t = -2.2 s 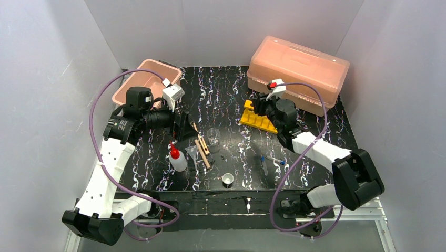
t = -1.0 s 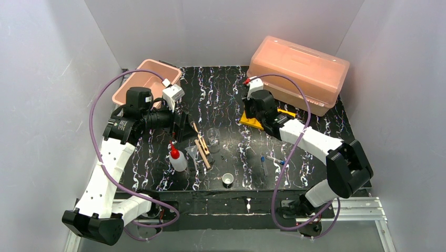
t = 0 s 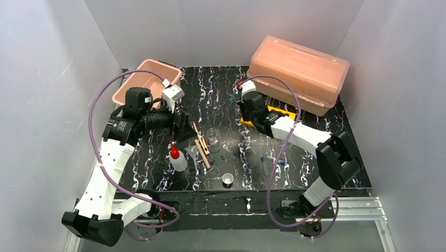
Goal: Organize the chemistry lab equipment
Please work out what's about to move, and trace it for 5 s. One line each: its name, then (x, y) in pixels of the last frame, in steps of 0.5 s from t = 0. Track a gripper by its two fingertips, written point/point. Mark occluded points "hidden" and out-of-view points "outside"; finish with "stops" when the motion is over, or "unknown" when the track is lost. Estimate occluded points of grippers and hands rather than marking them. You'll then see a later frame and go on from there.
open pink plastic bin: (148, 90) (148, 90) (148, 90) (148, 90) (148, 90) (148, 91) (147, 91) (147, 91) (154, 95) (178, 109) (189, 112)
wooden test tube clamp: (201, 139) (201, 139) (201, 139) (201, 139) (201, 139) (201, 139) (201, 139) (201, 139) (202, 140) (204, 143) (209, 151)
robot's left gripper: (185, 120)/(197, 133) (184, 121)/(196, 134) (183, 121)/(196, 134) (172, 103)/(189, 113) (167, 88)/(182, 95) (171, 101)/(181, 106) (167, 87)/(180, 96) (163, 91)/(174, 98) (171, 100)/(172, 100) (184, 125)/(184, 127) (193, 128)/(193, 130)
robot's right gripper: (246, 109)/(246, 109) (251, 108)/(251, 108) (252, 108)/(252, 107) (243, 106)/(245, 105) (249, 115)/(252, 114) (254, 117)/(256, 117) (254, 120)/(256, 120) (254, 121)/(256, 120) (256, 120)/(258, 119) (256, 122)/(258, 121) (258, 124)/(260, 123)

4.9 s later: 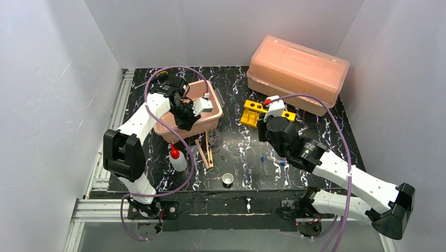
wash bottle with red nozzle: (177, 159) (177, 159) (177, 159) (177, 159) (177, 159) (177, 159) (176, 158) (178, 153) (177, 123) (171, 108) (171, 114)
robot's left gripper: (191, 128)/(192, 129) (197, 131)/(197, 138) (194, 104)/(198, 123) (172, 131)/(184, 150) (167, 147)/(184, 157) (171, 150)/(183, 155) (174, 150)/(178, 153) (174, 143)/(179, 147) (173, 106)/(178, 111) (169, 98)/(174, 101) (172, 106)/(176, 109)

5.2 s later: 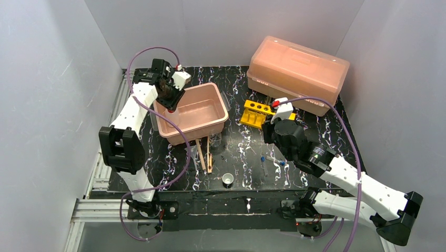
clear glass beaker: (216, 143) (216, 143) (216, 143) (216, 143) (216, 143) (216, 143) (216, 143) (217, 143) (222, 139) (230, 133) (227, 114)
robot's left gripper: (171, 105)/(175, 109) (164, 103)/(177, 114) (161, 89)/(177, 101) (184, 126)/(192, 141) (185, 152)/(188, 165) (184, 146)/(189, 161) (182, 134)/(189, 151) (185, 120)/(192, 139) (188, 124)/(194, 139) (192, 133)/(193, 139) (195, 137)/(196, 141)
robot's right gripper: (262, 124)/(265, 124) (262, 125)/(265, 124) (262, 125)/(264, 125) (261, 127)/(263, 127) (250, 131)/(253, 131) (222, 135)/(228, 133) (217, 134)/(223, 132) (220, 134)/(224, 133) (224, 136)/(225, 136) (237, 128)/(237, 128) (234, 107)/(235, 107)

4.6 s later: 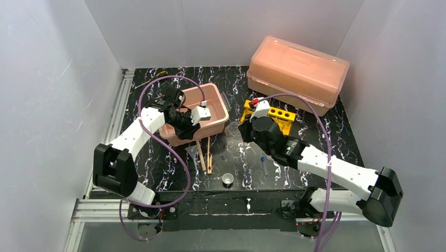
open pink plastic bin: (192, 113) (193, 120) (194, 122) (198, 121) (201, 119) stops
clear glass beaker: (235, 129) (224, 109) (210, 104) (212, 110) stops
wooden rod: (201, 155) (202, 161) stops
robot's left gripper: (193, 133)/(194, 138) (196, 138)/(197, 142) (196, 141)/(196, 145) (195, 140)/(195, 145) (193, 138)/(193, 143) (190, 130)/(191, 146) (181, 123)/(185, 141) (158, 110)/(172, 129) (152, 116)/(170, 133) stops
robot's right gripper: (240, 126)/(241, 126) (231, 104)/(232, 104) (212, 103)/(213, 103) (215, 111)/(216, 111) (224, 112)/(225, 112) (216, 104)/(220, 104) (216, 105)/(220, 104) (206, 108)/(214, 105) (201, 164)/(213, 154) (192, 167)/(202, 158) (193, 169)/(201, 162)

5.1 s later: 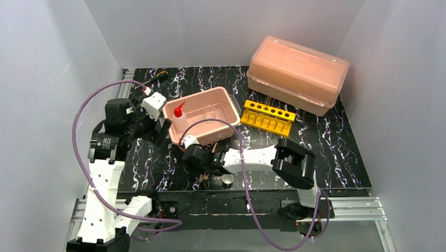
clear plastic funnel: hidden hidden hidden (190, 125) (194, 104) (198, 115) (201, 120) stops
wooden rod: (203, 164) (203, 164) (203, 164) (203, 164) (203, 164) (203, 164) (203, 164) (203, 164) (203, 164) (202, 165) (194, 172)
robot's left gripper: (150, 116)/(168, 131) (149, 118)/(167, 132) (147, 116)/(166, 129) (136, 101)/(159, 111) (135, 100)/(158, 110) (137, 103)/(159, 114) (139, 105)/(161, 115) (140, 106)/(161, 117) stops
robot's right gripper: (193, 169)/(201, 162) (191, 170)/(198, 164) (193, 168)/(194, 167) (188, 152)/(190, 150) (202, 113)/(204, 112) (200, 121)/(202, 121) (196, 116)/(203, 113) (193, 143)/(205, 134) (204, 168)/(215, 160) (205, 169)/(214, 164) (207, 169)/(211, 166)

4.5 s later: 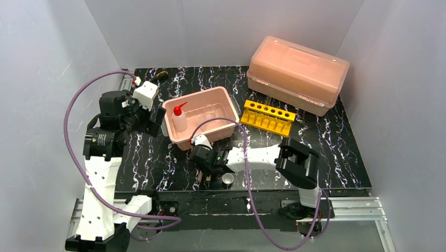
wooden test tube clamp: (210, 162) (205, 157) (200, 152) (206, 131) (205, 119) (200, 115) (205, 118) hidden hidden hidden hidden
wooden rod: (202, 165) (194, 172) (187, 178) (178, 186) (174, 191) stops
robot's left gripper: (139, 109)/(161, 121) (139, 109)/(161, 121) (139, 109)/(161, 120) (141, 112)/(162, 124) (142, 114)/(162, 126) (143, 114)/(163, 125) (146, 113)/(166, 124) (148, 109)/(168, 118) (135, 106)/(156, 109) (129, 109)/(151, 110) (124, 106)/(146, 106)
robot's right gripper: (205, 169)/(214, 164) (207, 168)/(211, 166) (205, 159)/(208, 157) (205, 115)/(209, 114) (193, 107)/(196, 105) (198, 99)/(201, 98) (196, 104)/(204, 102) (201, 94)/(212, 88) (185, 181)/(193, 166) (173, 203)/(178, 187) (170, 200)/(175, 189)

